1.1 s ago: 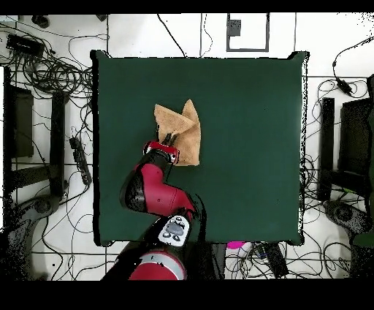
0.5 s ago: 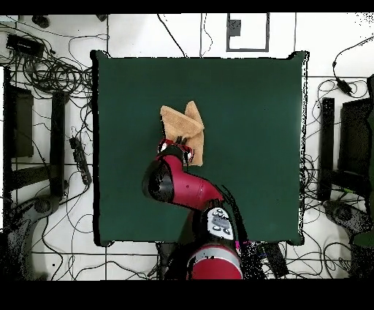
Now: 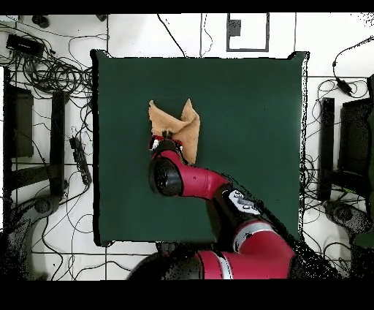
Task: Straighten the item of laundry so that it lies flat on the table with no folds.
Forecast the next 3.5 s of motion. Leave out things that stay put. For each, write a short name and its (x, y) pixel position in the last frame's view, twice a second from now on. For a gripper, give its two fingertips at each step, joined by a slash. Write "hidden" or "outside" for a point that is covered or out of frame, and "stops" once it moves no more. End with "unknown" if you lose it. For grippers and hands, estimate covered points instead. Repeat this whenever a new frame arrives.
tan towel: (175, 134) (161, 135) (140, 135) (140, 137) (140, 136) (148, 132) (192, 122) (209, 122)
gripper: (171, 132)/(171, 132) (150, 134)/(150, 134) (122, 134)/(122, 134) (126, 140)/(126, 140) (126, 138)/(126, 138) (131, 134)/(131, 134) (179, 123)/(179, 123) (199, 124)/(199, 124)

